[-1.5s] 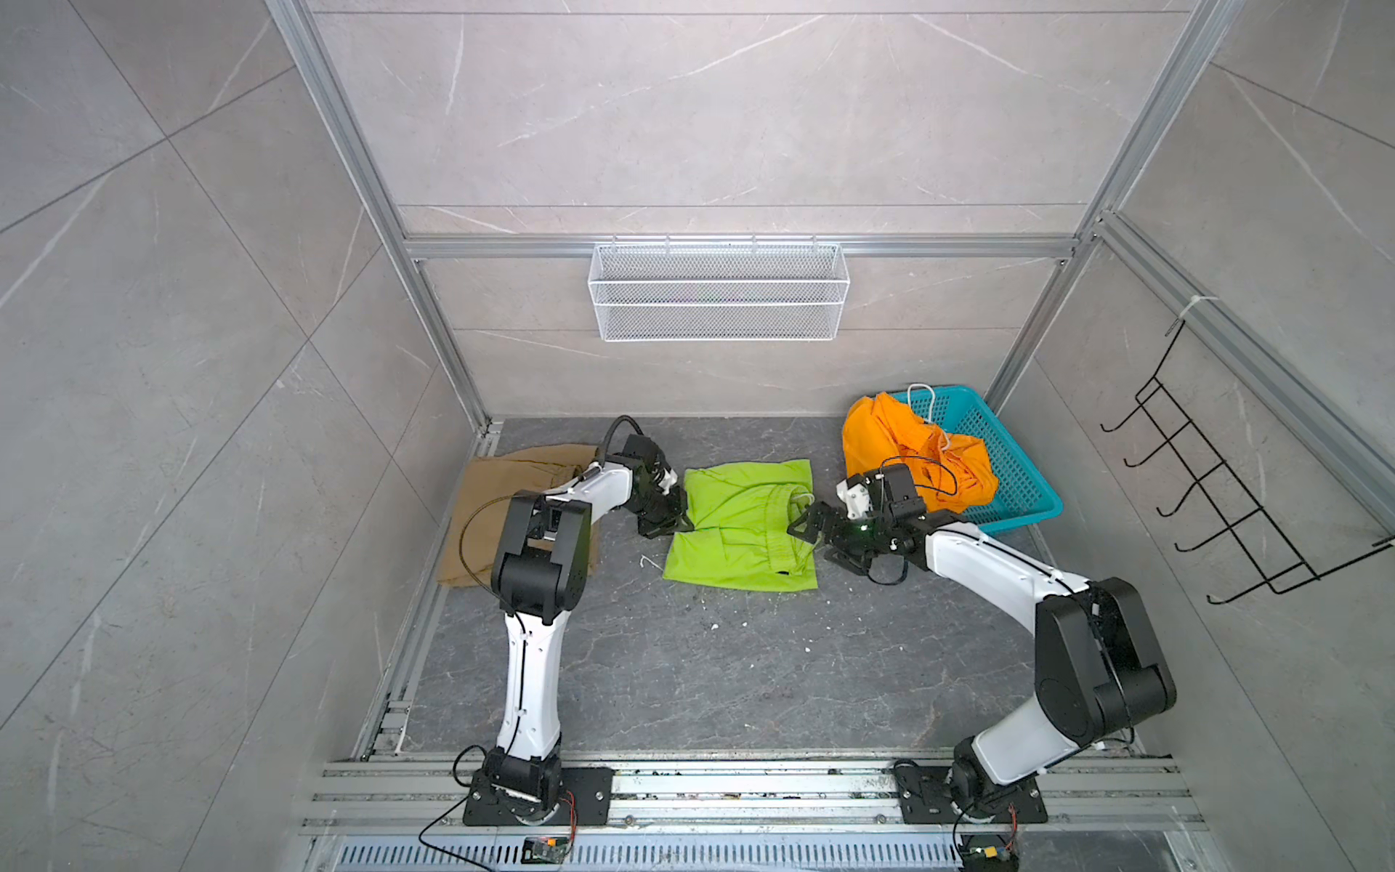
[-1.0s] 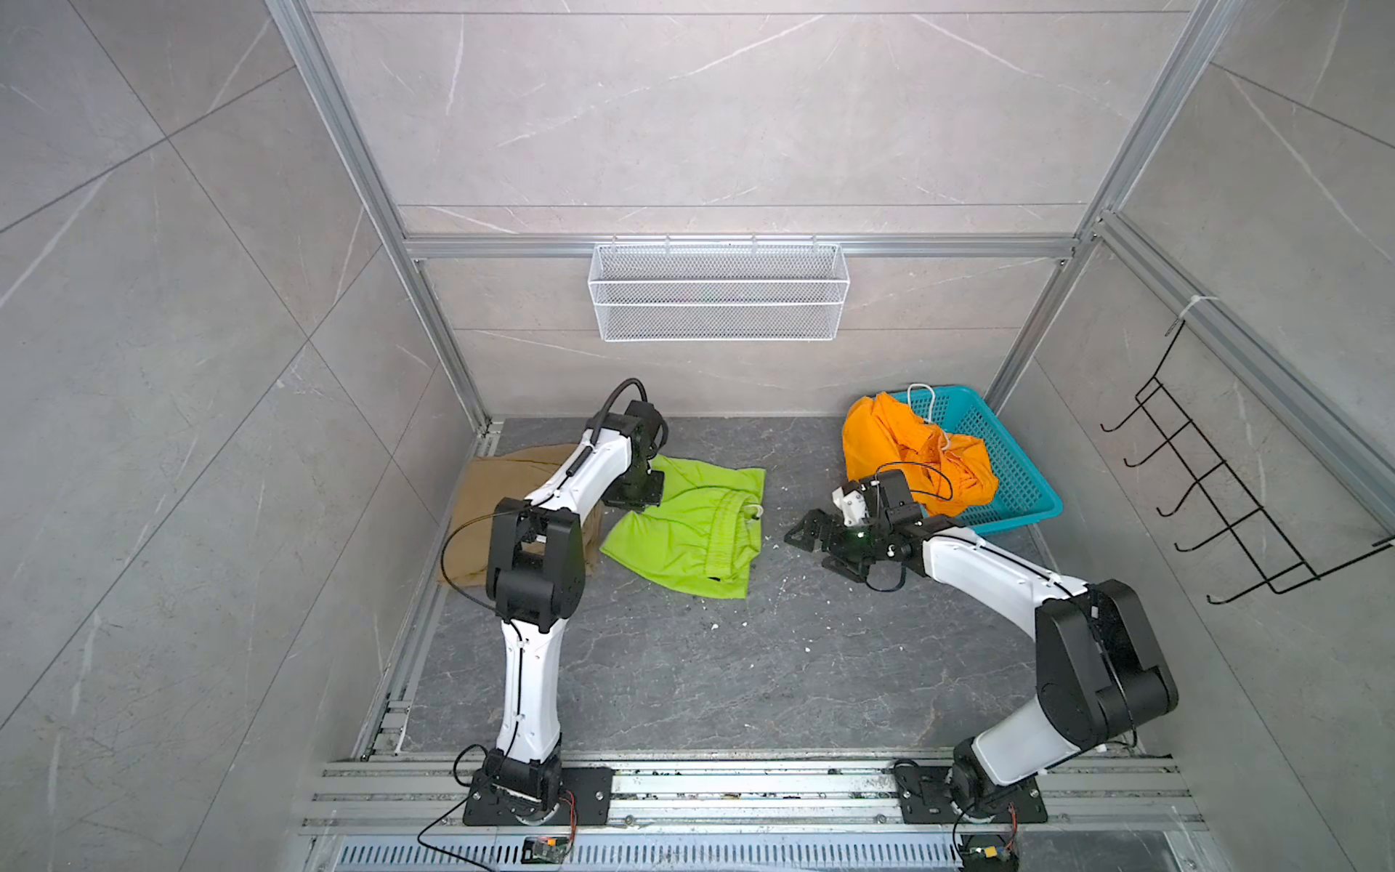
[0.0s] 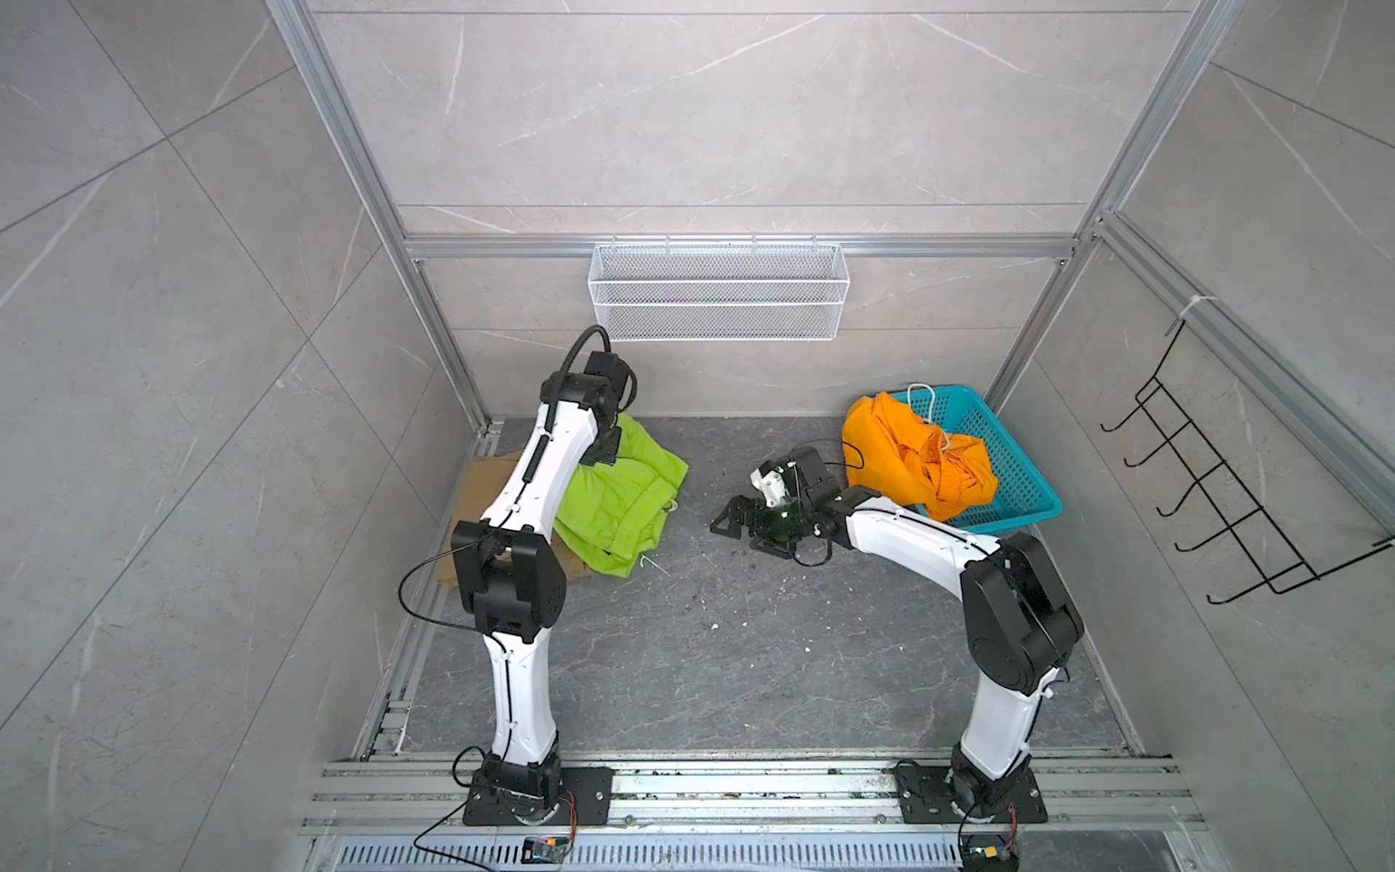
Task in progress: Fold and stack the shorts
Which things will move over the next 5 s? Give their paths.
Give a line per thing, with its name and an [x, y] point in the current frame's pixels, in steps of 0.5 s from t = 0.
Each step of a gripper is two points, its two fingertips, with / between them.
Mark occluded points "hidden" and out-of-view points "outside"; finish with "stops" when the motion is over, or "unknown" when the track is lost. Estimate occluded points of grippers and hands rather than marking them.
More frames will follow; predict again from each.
lime green shorts: [617, 497] [590, 499] [563, 500] [545, 502] stops
robot's left gripper: [577, 450]/[578, 450] [548, 443]/[550, 443] [490, 475]/[491, 475] [484, 494]/[486, 494] [466, 483]/[518, 466] [591, 431]/[647, 437] [654, 422]/[697, 451] [668, 448]/[714, 472] [676, 456]/[724, 477] stops
robot's right gripper: [711, 529]/[749, 545] [703, 526]/[741, 542] [686, 535]/[725, 550] [675, 541]/[715, 555] [682, 541]/[725, 551] [830, 453]/[874, 477] [877, 461]/[919, 490] [888, 464]/[929, 494] [906, 480]/[934, 506] [924, 481]/[925, 482] [910, 380]/[911, 381]

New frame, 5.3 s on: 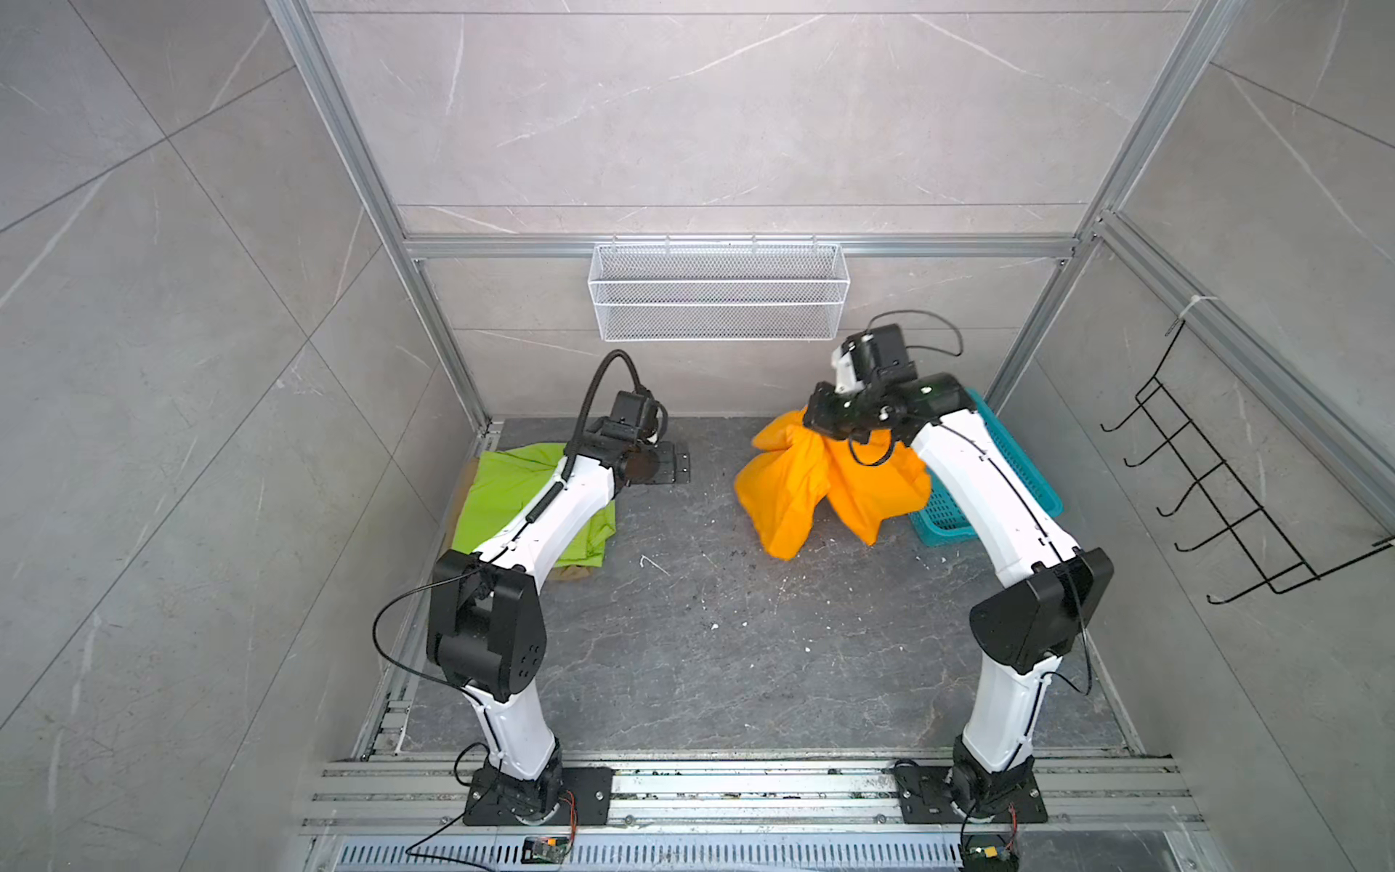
orange shorts: [826, 480] [736, 540] [730, 549] [756, 512] [759, 533] [758, 531] [744, 534] [730, 538] stops
robot's left gripper: [635, 463]/[686, 461] [637, 495]/[684, 482] [650, 505]/[694, 490] [637, 482]/[678, 460] [627, 505]/[665, 480] [645, 515]/[683, 491] [648, 479]/[685, 455] [597, 481]/[630, 450] [625, 537]/[660, 508] [631, 576]/[671, 552] [652, 588]/[669, 581]
robot's right gripper: [805, 420]/[807, 421] [753, 522]/[802, 532] [777, 554]/[780, 554] [762, 440]/[768, 441] [756, 534]/[807, 537] [798, 547]/[813, 550] [796, 450]/[798, 451] [651, 582]/[688, 579] [789, 489]/[834, 507] [796, 513]/[821, 526] [804, 509]/[806, 510]

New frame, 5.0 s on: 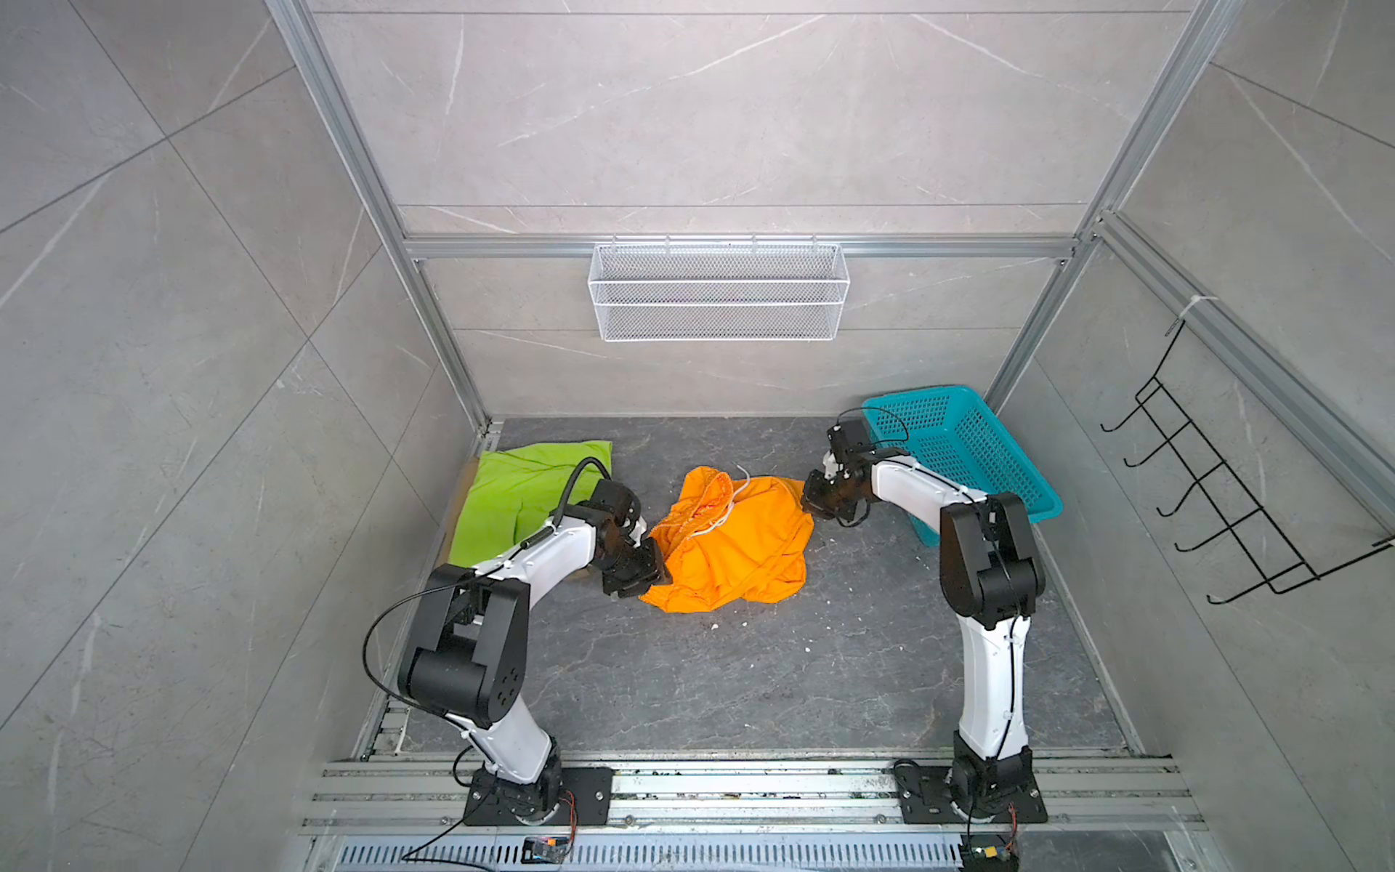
orange shorts: [730, 543] [743, 503] [714, 504] [709, 513] [713, 521] [716, 530] [725, 518] [762, 437] [773, 434] [750, 528] [751, 541]
robot's left gripper: [652, 588]/[670, 581] [673, 475]/[673, 475] [610, 453]/[610, 453] [613, 547]/[614, 546] [592, 572]/[614, 551] [600, 609]/[621, 586] [617, 576]/[617, 575] [621, 362]/[622, 362] [641, 345]/[641, 344] [626, 615]/[628, 612] [586, 506]/[623, 476]
robot's right gripper: [804, 509]/[806, 510] [829, 467]/[830, 468] [847, 433]/[848, 434] [816, 545]/[849, 560] [833, 555]/[876, 576] [841, 555]/[876, 573] [853, 553]/[854, 554] [929, 380]/[930, 381] [957, 342]/[958, 343] [890, 585]/[893, 587] [837, 443]/[879, 465]

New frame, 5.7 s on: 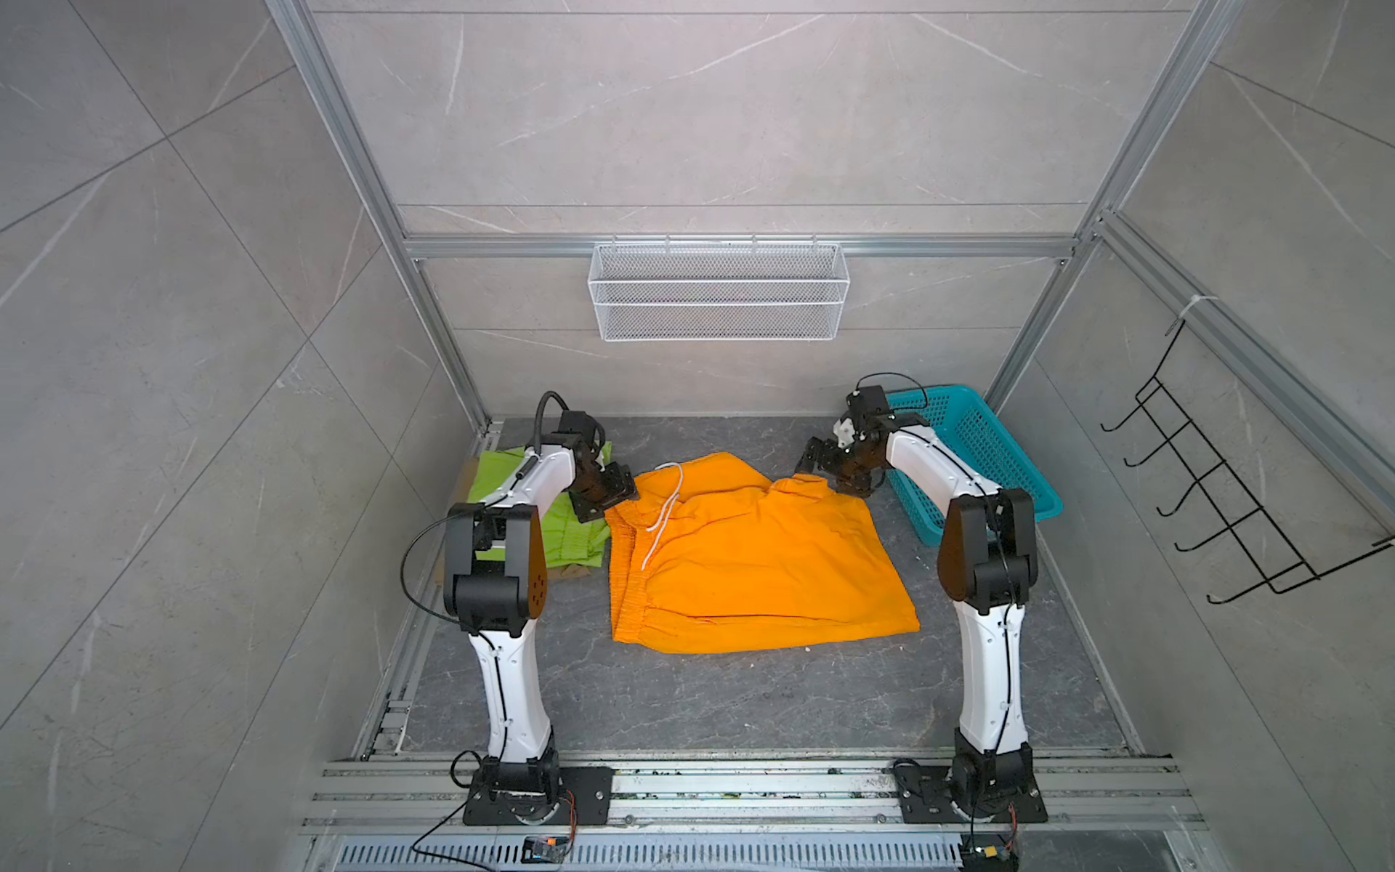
orange shorts: [752, 560] [752, 564] [781, 588] [769, 593] [752, 591] [752, 589] [748, 577] stops
robot's left gripper: [604, 510]/[636, 494] [618, 499]/[630, 495] [661, 499]/[662, 499] [629, 484]/[629, 484] [636, 484]/[636, 484] [637, 483]/[637, 483] [612, 479]/[612, 479] [614, 497]/[614, 497] [604, 503]/[618, 495] [589, 475]/[611, 466] [596, 492]/[616, 486]
robot's right gripper: [796, 471]/[836, 490] [806, 505]/[838, 518] [865, 538]/[873, 542] [840, 548]/[880, 561] [811, 502]/[847, 515] [819, 504]/[820, 505] [835, 509]/[837, 510] [831, 460]/[874, 474] [807, 484]/[843, 493] [807, 480]/[837, 486] [808, 478]/[835, 484]

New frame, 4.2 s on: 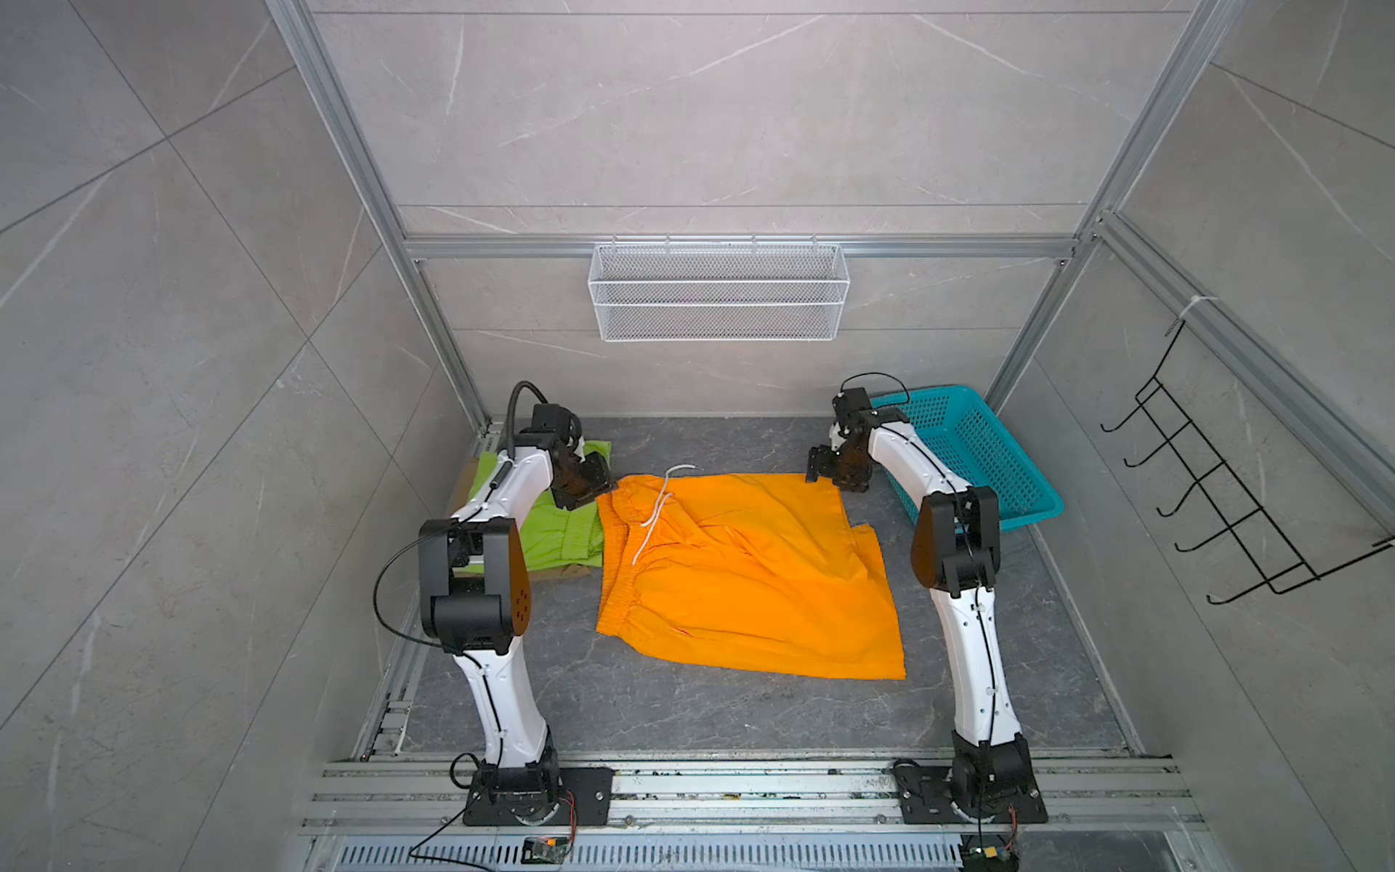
orange shorts: [748, 573] [748, 573] [748, 573] [748, 573] [749, 572] [753, 561] [762, 529] [766, 518] [762, 542] [762, 568] [765, 573]
robot's left gripper: [593, 494]/[614, 483] [593, 487]/[613, 479] [598, 492]/[617, 485] [612, 496]/[624, 493] [621, 493]/[621, 493] [622, 475]/[622, 475] [622, 447]/[622, 446] [621, 439]/[621, 439] [618, 451]/[618, 451] [593, 535]/[605, 526] [588, 524]/[624, 493]
robot's right gripper: [807, 480]/[841, 488] [808, 481]/[836, 487] [810, 477]/[838, 484] [815, 472]/[846, 480] [816, 472]/[838, 477] [828, 459]/[830, 459] [865, 382]/[866, 383] [862, 368]/[864, 369] [872, 459]/[873, 460] [862, 610]/[863, 612] [862, 618]/[864, 619]

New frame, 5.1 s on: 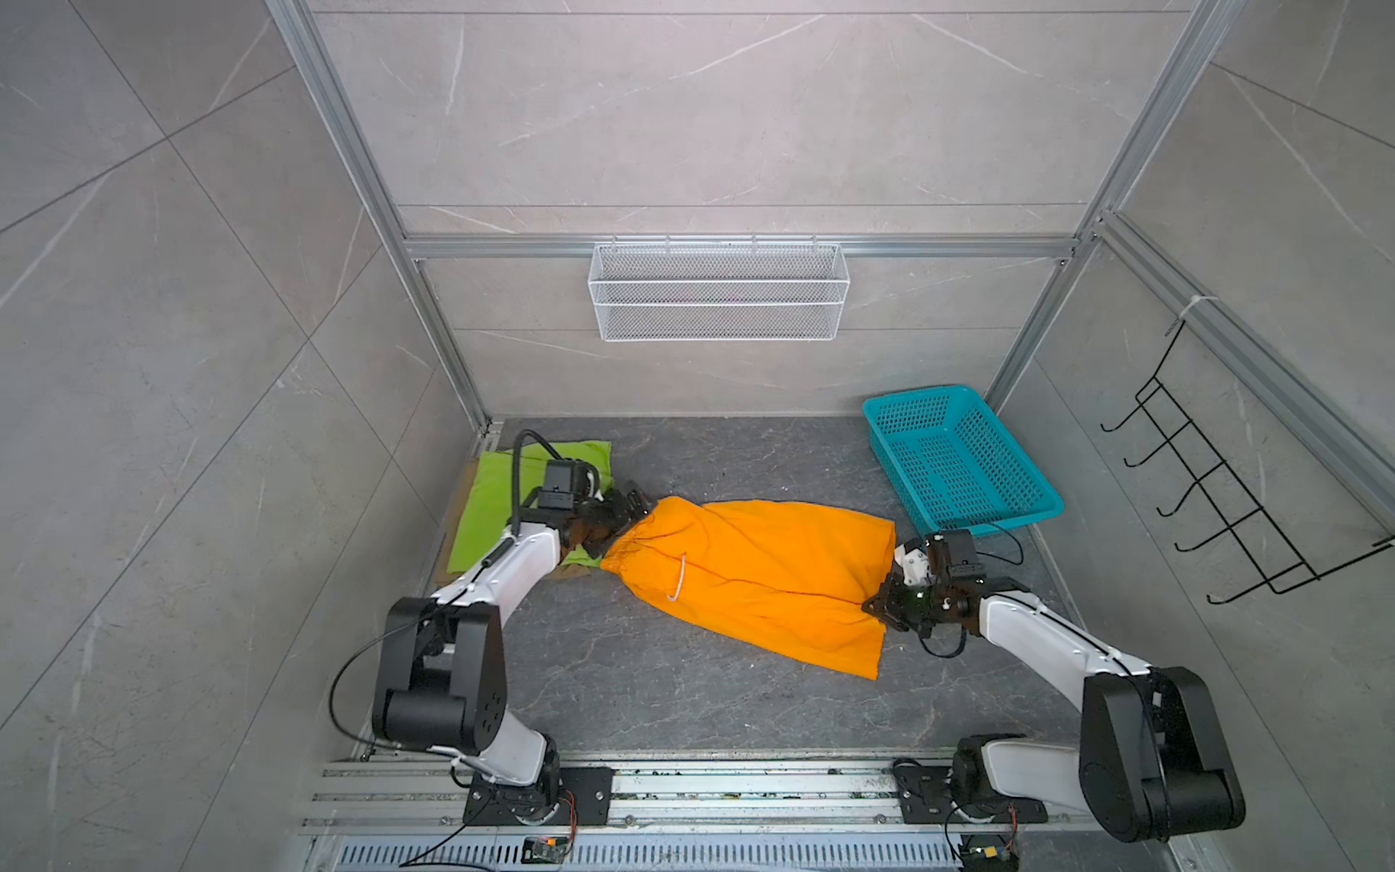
robot's left gripper: [616, 531]/[651, 501] [646, 571]/[676, 540] [638, 555]/[668, 523] [631, 563]/[663, 532] [661, 562]/[699, 538] [677, 606]/[715, 583] [679, 561]/[719, 538] [655, 591]/[694, 569] [630, 567]/[675, 550] [584, 585]/[633, 571] [596, 611]/[640, 600]
robot's right gripper: [863, 608]/[864, 609] [876, 579]/[878, 580] [887, 590]/[889, 591] [865, 606]/[895, 623] [791, 529]/[829, 552] [809, 513]/[851, 532] [727, 490]/[762, 510] [719, 502]/[747, 522] [746, 487]/[776, 507] [774, 524]/[812, 540] [783, 555]/[822, 572]

